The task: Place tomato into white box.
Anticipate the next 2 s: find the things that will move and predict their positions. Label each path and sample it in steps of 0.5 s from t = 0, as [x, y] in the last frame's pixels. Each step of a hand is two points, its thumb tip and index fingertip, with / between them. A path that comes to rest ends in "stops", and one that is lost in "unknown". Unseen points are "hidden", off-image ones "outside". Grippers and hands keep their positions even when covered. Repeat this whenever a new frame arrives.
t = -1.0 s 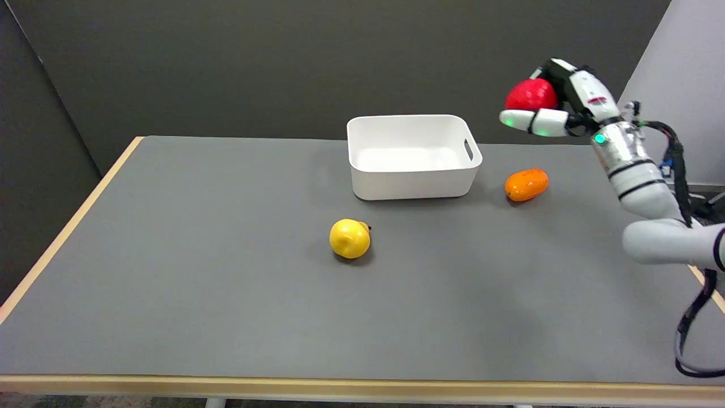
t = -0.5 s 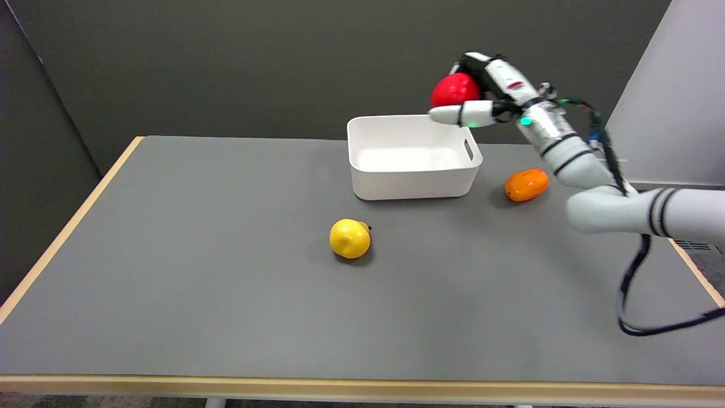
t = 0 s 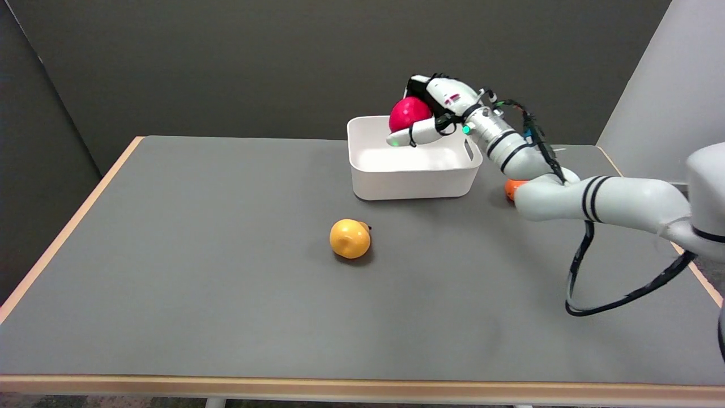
red tomato: [410, 118] [408, 118] [437, 141] stops
white five-fingered robot hand: [387, 141]/[406, 99] [393, 138]/[395, 97] [391, 126]/[396, 80] [409, 110]/[420, 68] [486, 115]/[493, 86]

